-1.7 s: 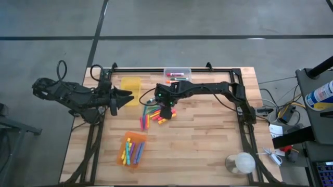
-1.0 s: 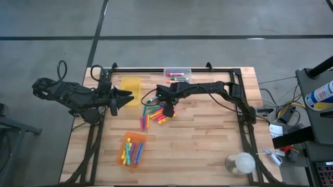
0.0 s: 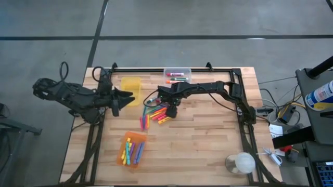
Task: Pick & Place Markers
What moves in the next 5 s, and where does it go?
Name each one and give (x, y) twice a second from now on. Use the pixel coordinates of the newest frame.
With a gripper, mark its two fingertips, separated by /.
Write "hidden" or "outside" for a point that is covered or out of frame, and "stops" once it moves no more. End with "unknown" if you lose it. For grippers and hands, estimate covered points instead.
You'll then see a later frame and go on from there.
maroon-capped white marker: (164, 100) (164, 100) (164, 100) (164, 100) (164, 100) (164, 101) (164, 100) (161, 97) (170, 78) (179, 72) (178, 78)
robot's right gripper: (171, 110)/(173, 104) (172, 110)/(173, 104) (173, 110)/(174, 104) (173, 110)/(173, 104) (171, 109)/(172, 103) (167, 106)/(168, 101) (170, 106)/(170, 104) (167, 102)/(168, 100) (175, 84)/(175, 83) (182, 78)/(183, 76) (177, 80)/(179, 76)

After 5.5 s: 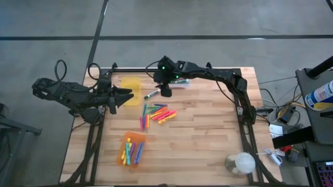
black-capped white marker: (152, 94) (152, 95) (153, 96) (153, 96) (153, 96) (153, 96) (153, 96) (152, 96) (158, 91) (169, 83) (176, 78)
robot's left gripper: (132, 90)/(134, 94) (133, 91)/(136, 95) (144, 87)/(147, 91) (150, 88)/(154, 92) (151, 93)/(154, 96) (150, 95)/(153, 99) (150, 96)/(152, 98) (150, 97)/(151, 98) (154, 91)/(155, 93) (170, 78)/(170, 79) (174, 76)/(174, 77)
robot's right gripper: (156, 86)/(155, 82) (157, 89)/(158, 87) (163, 90)/(164, 87) (165, 93)/(164, 87) (166, 92)/(165, 87) (165, 91)/(164, 85) (164, 89)/(163, 84) (163, 88)/(163, 83) (163, 78)/(162, 73) (171, 69)/(170, 64) (174, 68)/(173, 63)

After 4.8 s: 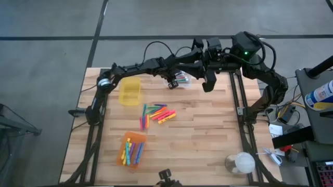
robot's left gripper: (173, 76)/(174, 77) (173, 73)/(175, 77) (170, 76)/(172, 79) (163, 74)/(166, 77) (142, 81)/(144, 83) (132, 79)/(133, 81) (130, 80)/(130, 81) (130, 80)/(130, 82) (129, 81)/(129, 83) stops
robot's right gripper: (175, 66)/(174, 60) (174, 70)/(173, 64) (174, 69)/(173, 63) (173, 69)/(172, 64) (164, 79)/(164, 75) (163, 96)/(163, 93) (167, 104)/(167, 102) (165, 116)/(166, 111) (167, 122)/(167, 118) (170, 123)/(169, 119) (169, 120)/(169, 116)

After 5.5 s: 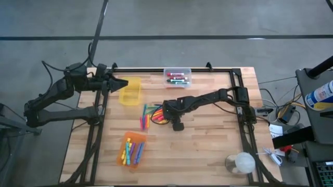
yellow highlighter: (168, 119) (164, 119) (147, 103) (141, 93) (137, 84) (136, 79) (135, 82) (131, 94) (122, 117) (125, 138) (129, 146)
robot's left gripper: (128, 81)/(128, 83) (128, 81)/(128, 83) (129, 82)/(129, 83) (130, 75)/(130, 77) (130, 74)/(130, 76) (137, 75)/(137, 76) (136, 75)/(136, 76) (131, 89)/(131, 89) (124, 112)/(125, 112) (127, 135)/(128, 135) (130, 142)/(132, 143)
robot's right gripper: (171, 122)/(170, 118) (168, 122)/(167, 121) (150, 109)/(150, 107) (143, 96)/(144, 94) (140, 89)/(141, 87) (139, 86)/(139, 85) (138, 84)/(140, 82) (147, 104)/(149, 98) (157, 105)/(159, 99) (161, 102)/(163, 96) (162, 99)/(164, 93)

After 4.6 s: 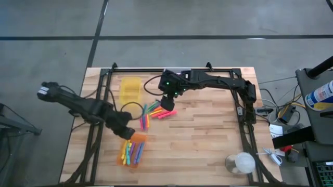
yellow highlighter: (125, 142) (130, 147) (135, 149) stops
pink highlighter: (168, 114) (168, 114) (168, 114) (168, 114) (168, 114) (168, 114) (166, 115) (164, 115) (162, 116) (153, 108) (143, 100)
robot's left gripper: (128, 137)/(130, 138) (131, 142)/(133, 143) (132, 141)/(136, 143) (137, 124)/(140, 126) (139, 106)/(139, 107) (136, 97)/(134, 99) (136, 97)/(134, 98) (137, 97)/(135, 99) (137, 97)/(135, 99) (130, 84)/(130, 88) (133, 84)/(133, 88)
robot's right gripper: (161, 101)/(164, 95) (162, 99)/(164, 93) (162, 100)/(165, 94) (169, 108)/(169, 101) (173, 115)/(172, 109) (175, 117)/(174, 112) (175, 119)/(174, 113) (173, 117)/(172, 115) (169, 118)/(169, 117) (157, 103)/(158, 101) (149, 91)/(149, 89)

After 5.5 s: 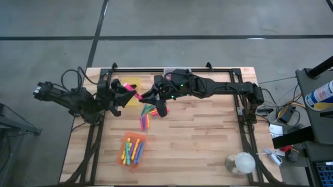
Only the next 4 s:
pink highlighter: (134, 92) (134, 91) (132, 95) (129, 116) (125, 137) (125, 148) (130, 150) (134, 152) (135, 153)
robot's left gripper: (135, 86)/(135, 90) (134, 86)/(134, 88) (133, 88)/(132, 89) (133, 109)/(133, 110) (129, 131)/(130, 132) (130, 147)/(132, 148) (131, 146)/(134, 149) (133, 140)/(136, 143) (137, 114)/(139, 115)
robot's right gripper: (140, 100)/(140, 98) (140, 100)/(140, 98) (142, 105)/(142, 98) (152, 111)/(151, 102) (152, 107)/(151, 98) (151, 105)/(151, 96) (151, 104)/(151, 96) (155, 106)/(155, 98) (161, 112)/(161, 105)

